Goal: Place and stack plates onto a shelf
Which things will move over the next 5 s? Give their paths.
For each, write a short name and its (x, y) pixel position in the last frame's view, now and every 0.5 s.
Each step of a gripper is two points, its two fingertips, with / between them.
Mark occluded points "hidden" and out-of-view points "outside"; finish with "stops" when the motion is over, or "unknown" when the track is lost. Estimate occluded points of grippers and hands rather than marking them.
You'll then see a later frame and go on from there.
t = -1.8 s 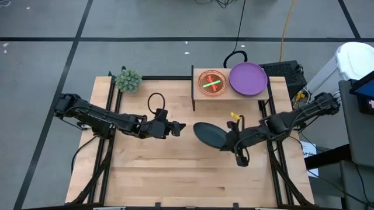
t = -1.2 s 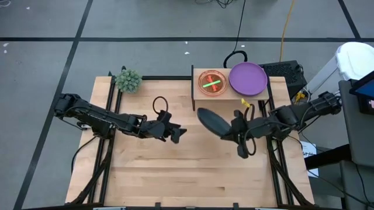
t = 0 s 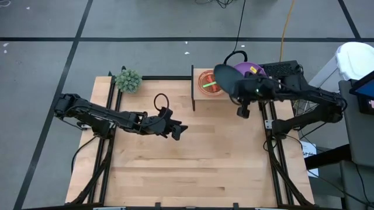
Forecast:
dark teal plate: (230, 80) (244, 71) (246, 69) (248, 72) (249, 75) stops
robot's left gripper: (182, 123)/(188, 127) (182, 122)/(188, 126) (182, 121)/(188, 126) (182, 121)/(188, 126) (182, 121)/(188, 126) (182, 122)/(188, 127) (182, 123)/(188, 127) (183, 125)/(188, 130) (182, 123)/(182, 125) (176, 118)/(176, 120) (175, 117)/(175, 117)
robot's right gripper: (229, 97)/(229, 97) (243, 86)/(243, 86) (246, 82)/(246, 81) (245, 83)/(245, 83) (245, 85)/(245, 85) (243, 86)/(244, 85) (245, 87)/(247, 83) (241, 89)/(242, 87) (231, 85)/(231, 85) (224, 95)/(224, 95) (224, 101)/(224, 101)

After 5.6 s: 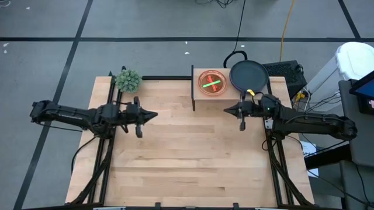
robot's left gripper: (159, 115)/(159, 115) (157, 118)/(157, 118) (154, 123)/(154, 123) (151, 122)/(151, 122) (150, 122)/(150, 122) (150, 120)/(150, 120) (150, 121)/(150, 121) (150, 121)/(150, 121) (150, 128)/(150, 128) (148, 126)/(148, 126) (146, 124)/(146, 124)
robot's right gripper: (223, 109)/(223, 109) (224, 120)/(224, 120) (227, 124)/(227, 124) (228, 126)/(228, 126) (231, 124)/(231, 124) (232, 130)/(232, 130) stops

